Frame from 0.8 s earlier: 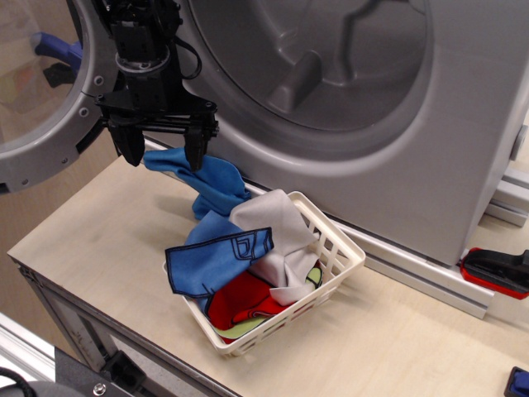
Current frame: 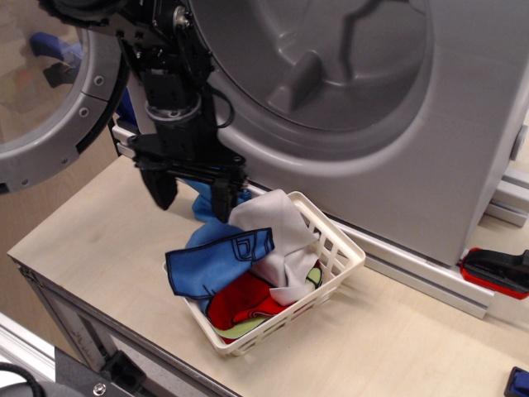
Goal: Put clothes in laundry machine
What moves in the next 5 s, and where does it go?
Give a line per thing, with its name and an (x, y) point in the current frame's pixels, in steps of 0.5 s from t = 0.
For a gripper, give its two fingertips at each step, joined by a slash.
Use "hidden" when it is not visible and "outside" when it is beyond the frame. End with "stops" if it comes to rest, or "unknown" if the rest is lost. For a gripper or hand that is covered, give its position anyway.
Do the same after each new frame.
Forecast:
blue toy jeans: (215, 260) (222, 269) (230, 278) (238, 284) (245, 286) (250, 281) (255, 244) (255, 165) (265, 89) (285, 51) (299, 37)
light grey cloth: (278, 241) (278, 243) (279, 244) (281, 249) (284, 254) (287, 261) (291, 234) (295, 156) (308, 80) (325, 42) (337, 27)
red garment with black print: (244, 296) (243, 297) (242, 297) (239, 299) (236, 299) (240, 296) (249, 265) (263, 195) (281, 122) (297, 80) (308, 62)
light green sock: (244, 324) (244, 324) (244, 324) (244, 323) (244, 320) (248, 317) (253, 290) (256, 229) (269, 160) (291, 118) (308, 101)
black robot gripper: (164, 208)/(223, 221) (180, 231)/(240, 242) (195, 253)/(257, 262) (210, 269)/(276, 273) (224, 277)/(288, 277) (241, 273)/(281, 273) (252, 237)/(273, 236) (251, 159)/(271, 157) (262, 82)/(281, 79) (282, 43)/(300, 40) (294, 29)/(313, 25)

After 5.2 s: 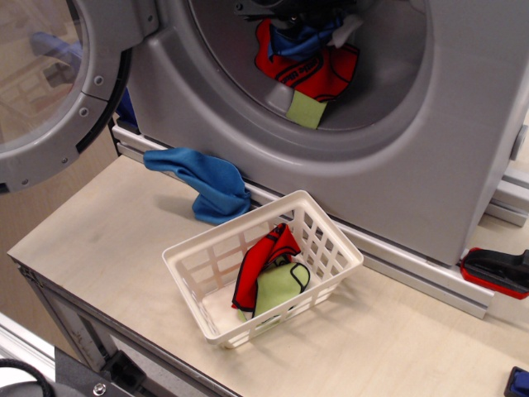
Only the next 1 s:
blue toy jeans: (301, 39) (306, 77) (311, 93)
light grey cloth: (341, 28) (331, 47) (339, 41)
red garment with black print: (308, 65) (279, 74) (277, 73)
black robot gripper: (293, 31)/(317, 26) (266, 58)/(324, 53) (231, 94)/(293, 98)

